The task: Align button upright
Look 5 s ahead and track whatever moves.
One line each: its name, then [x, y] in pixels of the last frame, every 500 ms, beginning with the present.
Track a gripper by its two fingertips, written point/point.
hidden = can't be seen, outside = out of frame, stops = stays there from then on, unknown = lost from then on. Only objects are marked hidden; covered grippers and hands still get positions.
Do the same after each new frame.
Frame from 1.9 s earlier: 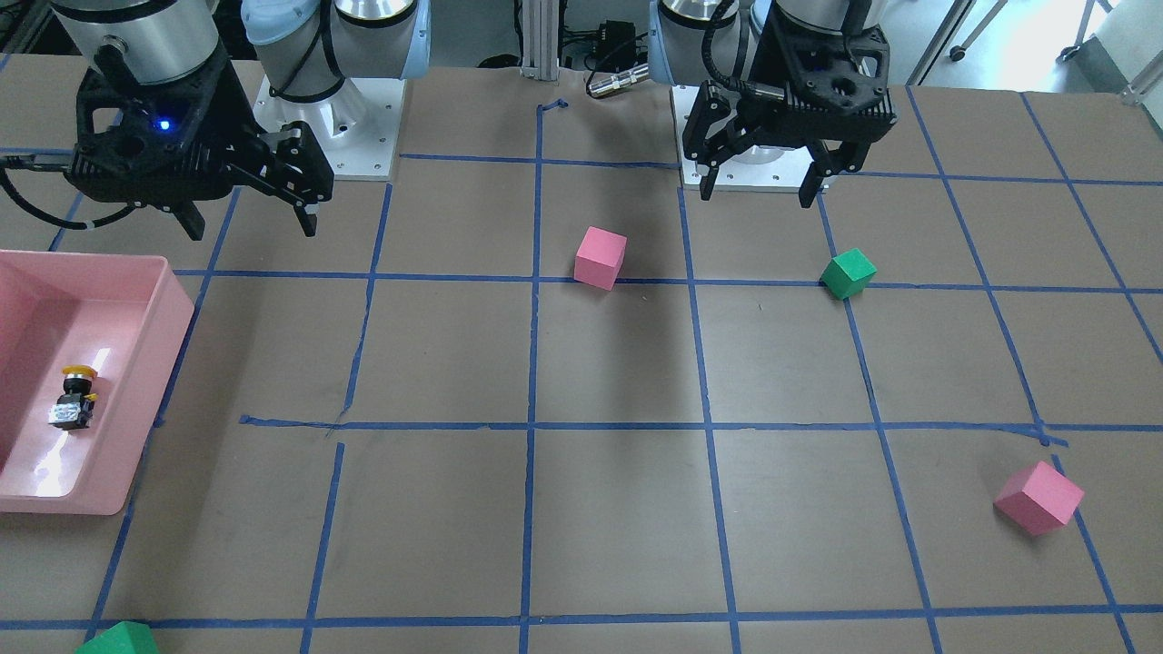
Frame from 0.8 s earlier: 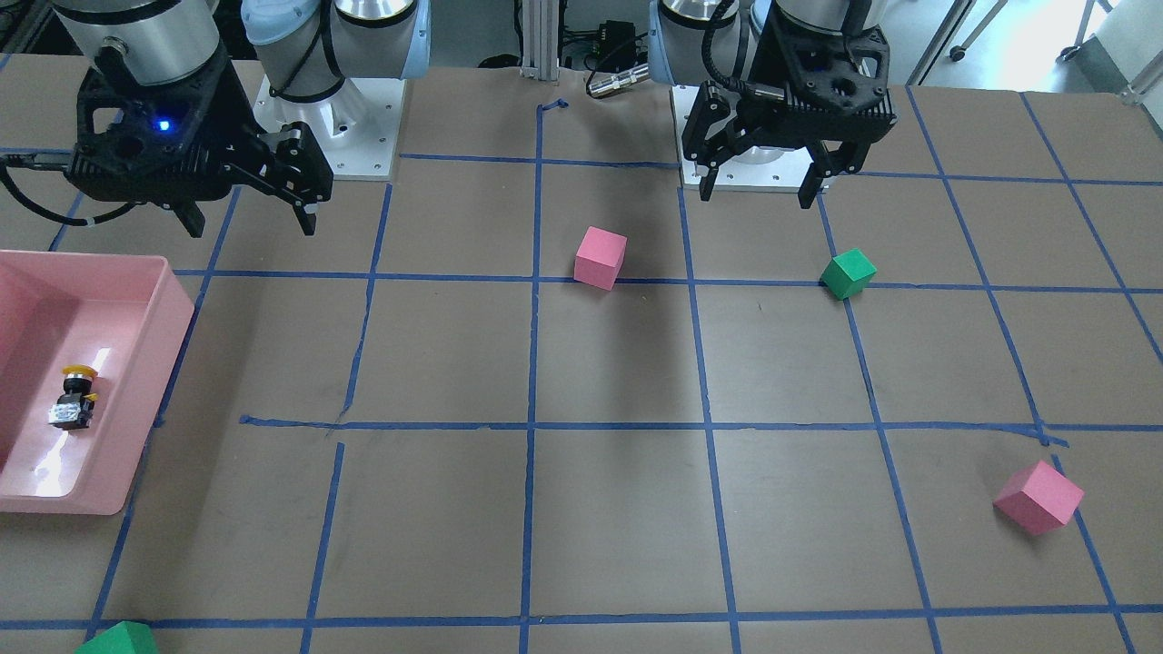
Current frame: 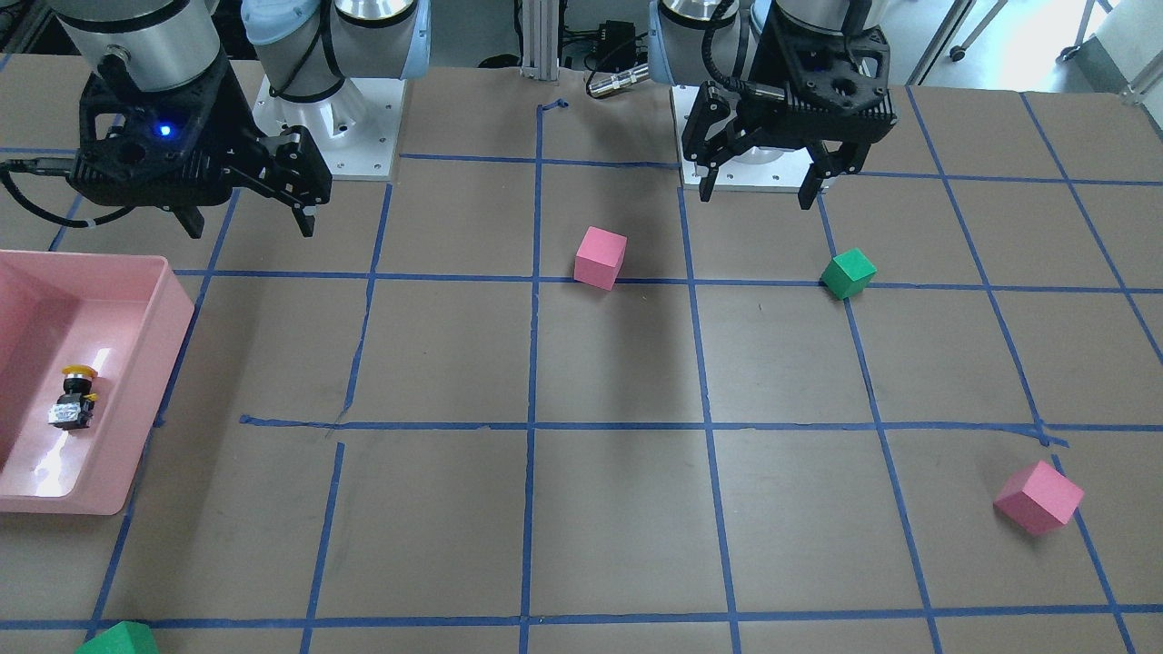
yellow-capped black push button: [75, 398] [75, 398] [75, 398] [75, 398] [75, 398] [75, 398] [75, 398] [75, 398] [75, 398] [75, 398] [49, 391]
robot's right gripper: [307, 230]/[205, 231] [307, 230]/[205, 231] [249, 244]/[147, 241] [96, 273]/outside [40, 317]/outside [28, 357]/outside [47, 389]/outside [90, 387]/[20, 377] [110, 382]/[43, 373] [114, 382]/[51, 375] [95, 379]/[71, 376]

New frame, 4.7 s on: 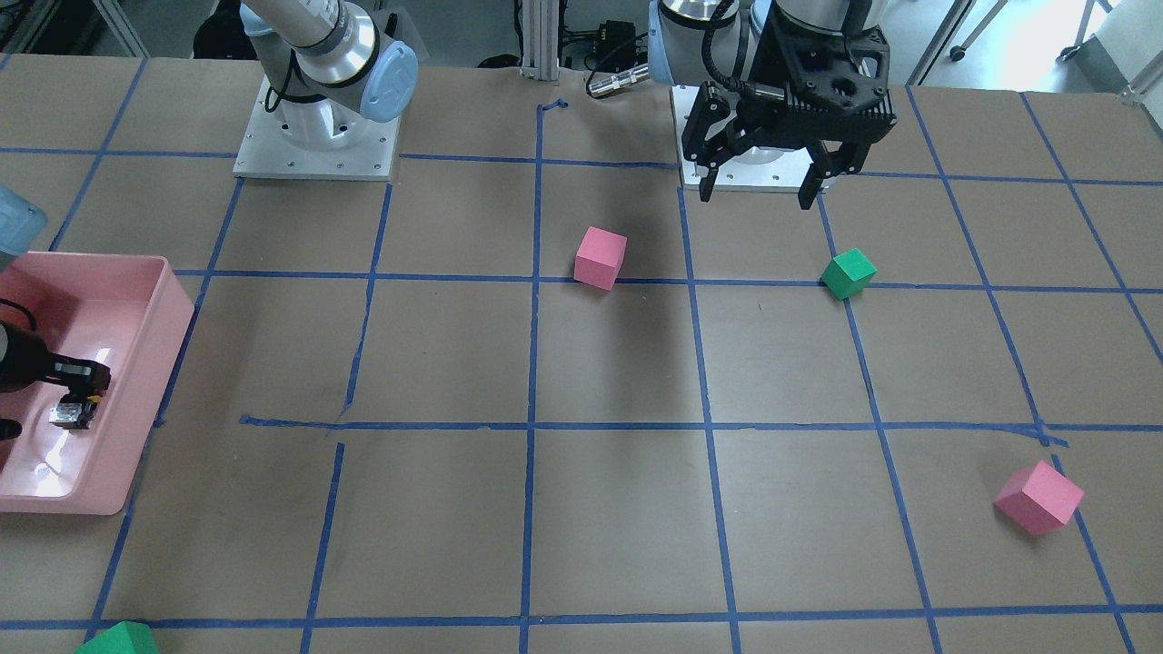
yellow-capped black push button: [75, 398] [36, 387] [51, 390] [167, 420] [282, 450] [411, 477] [512, 498] hidden hidden [551, 487] [551, 487]
robot's right gripper: [108, 382]/[63, 377] [81, 373]/[56, 370] [12, 352]/outside [55, 358]/[23, 357] [277, 408]/[246, 407] [457, 469]/[431, 468] [538, 472]/[513, 471] [551, 472]/[527, 473] [557, 469]/[533, 471] stops

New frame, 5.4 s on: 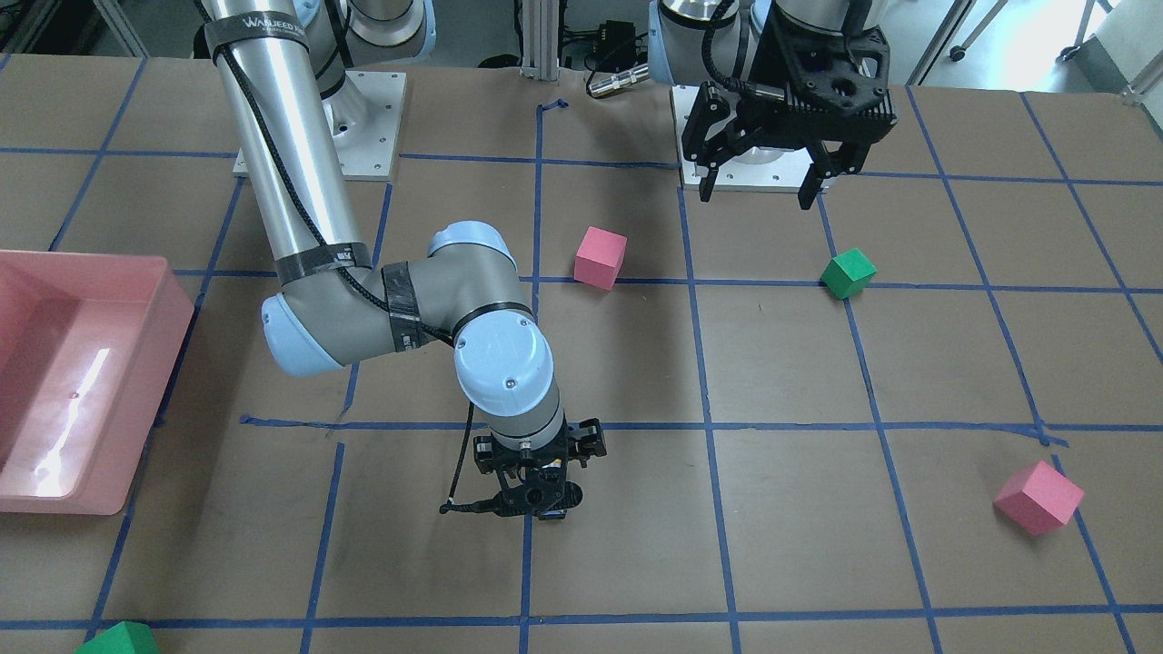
robot's left gripper: [801, 206]/[709, 199] [801, 206]/[710, 199] [802, 206]/[710, 200] [802, 206]/[710, 200] [802, 206]/[710, 200] [802, 206]/[710, 200] [785, 258]/[698, 252] [762, 348]/[682, 343] [747, 373]/[672, 372] [691, 404]/[620, 408] [621, 411]/[549, 416]
robot's right gripper: [577, 458]/[518, 467] [525, 421]/[450, 432] [415, 338]/[330, 348] [334, 286]/[244, 293] [313, 261]/[218, 267] [306, 245]/[209, 250] [304, 242]/[207, 247] [303, 242]/[206, 247] [303, 242]/[206, 247] [303, 241]/[206, 245] [287, 240]/[187, 243]

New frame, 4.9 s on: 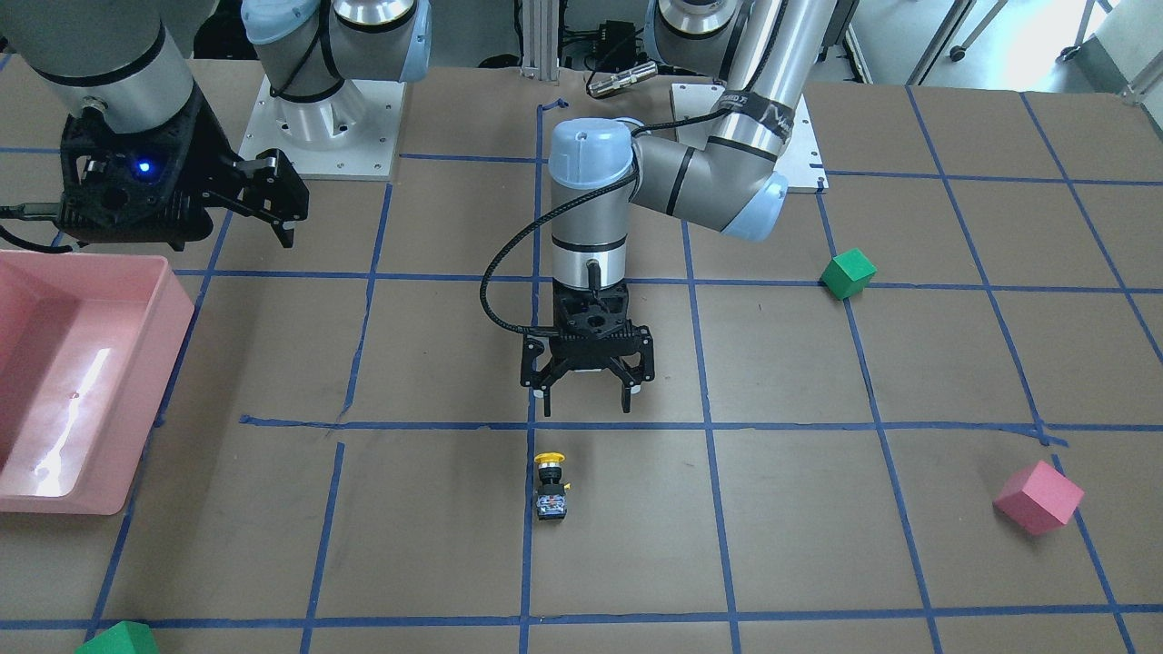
yellow-capped black push button: [551, 487] [551, 487] [551, 487] [551, 487] [551, 487] [550, 481] [550, 462] [549, 444] [527, 406] stops
robot's left gripper: [626, 410]/[554, 414] [585, 433]/[517, 435] [575, 455]/[508, 452] [579, 463]/[515, 462] [577, 464]/[520, 465] [563, 469]/[533, 469] [564, 471]/[532, 472] [562, 429]/[530, 434] [530, 379]/[506, 395] [529, 377]/[511, 398] [528, 390]/[511, 413]

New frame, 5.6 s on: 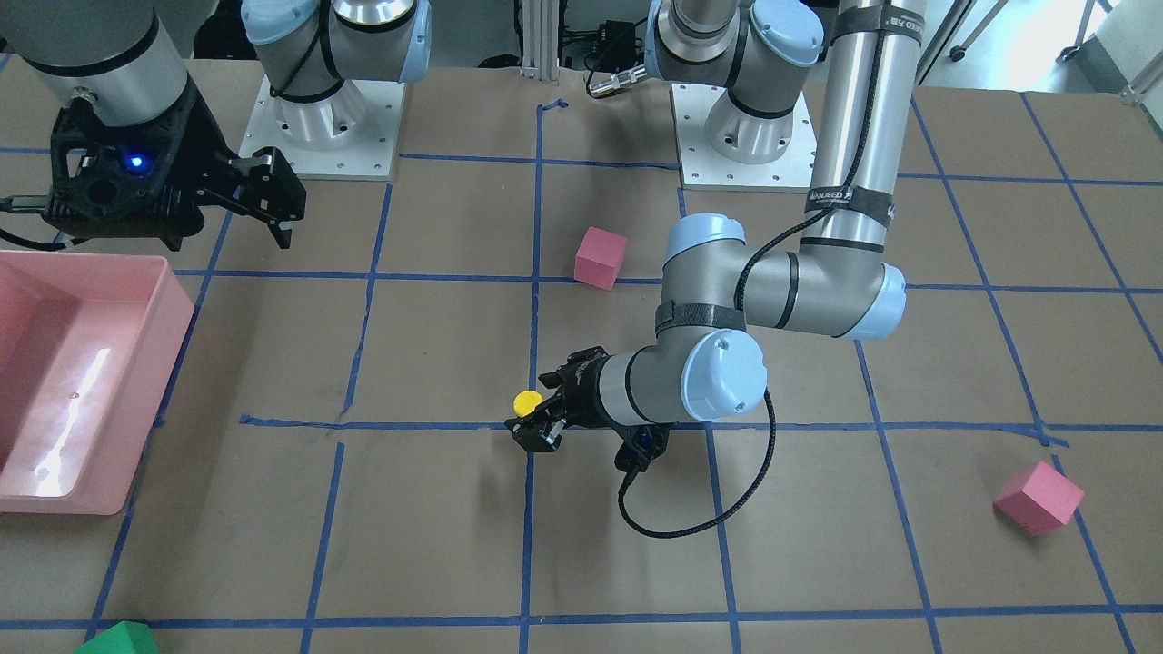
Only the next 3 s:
robot's left gripper: [540, 383]/[512, 423] [570, 375]/[528, 423] [657, 351]/[594, 376] [756, 302]/[675, 305] [794, 239]/[701, 233] [804, 241]/[707, 226] [795, 271]/[701, 257]

